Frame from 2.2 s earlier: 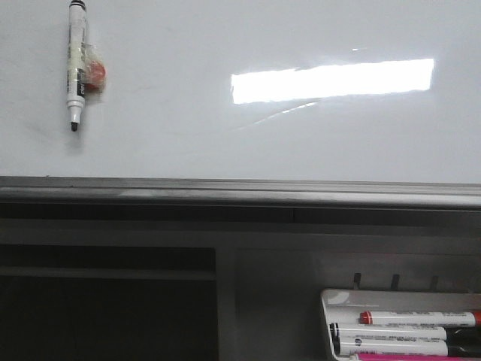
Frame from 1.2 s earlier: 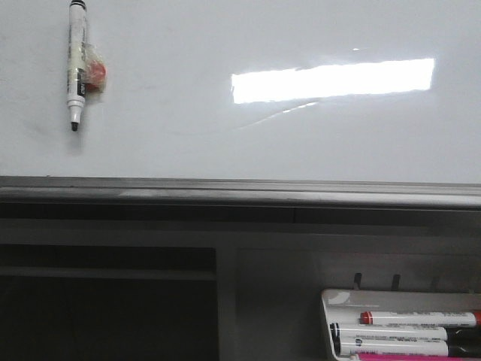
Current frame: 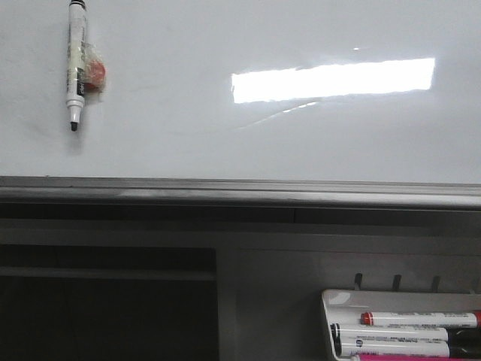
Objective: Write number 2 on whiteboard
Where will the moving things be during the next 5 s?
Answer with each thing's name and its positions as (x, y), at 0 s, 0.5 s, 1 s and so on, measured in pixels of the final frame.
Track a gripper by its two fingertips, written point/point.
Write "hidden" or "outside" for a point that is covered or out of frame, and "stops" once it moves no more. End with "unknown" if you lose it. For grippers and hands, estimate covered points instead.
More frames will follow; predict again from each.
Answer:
black whiteboard marker with taped red magnet: (77, 65) (77, 65) (77, 65) (107, 13) hidden hidden hidden hidden (214, 32) (225, 14) (292, 3)
black robot gripper: outside outside (93, 118)/(84, 24) (110, 64)/(98, 0) outside outside outside outside (209, 32)/(195, 12) outside outside

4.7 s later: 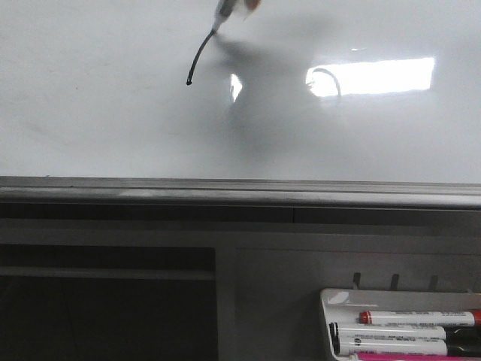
black whiteboard marker with taped red magnet: (232, 2) (296, 27) (250, 107) (336, 48) (404, 2) hidden hidden hidden hidden hidden (100, 47)
black robot gripper: outside outside (218, 117)/(204, 69) outside outside outside outside outside outside outside (107, 69)/(116, 23)

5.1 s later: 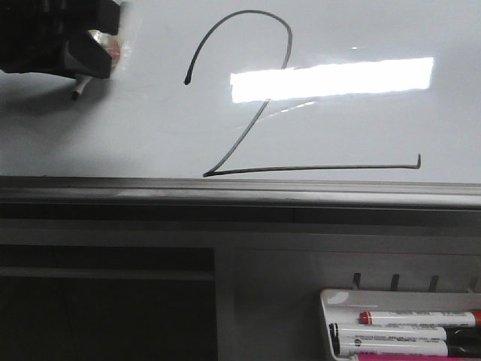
black whiteboard marker with taped red magnet: (100, 47) (138, 50) (145, 50) (139, 43) (138, 41) (136, 44) stops
black robot gripper: (107, 69)/(116, 23) (149, 75)/(168, 40) (159, 75)/(183, 37) (155, 70)/(180, 26) (159, 71)/(181, 26) outside outside outside outside outside outside

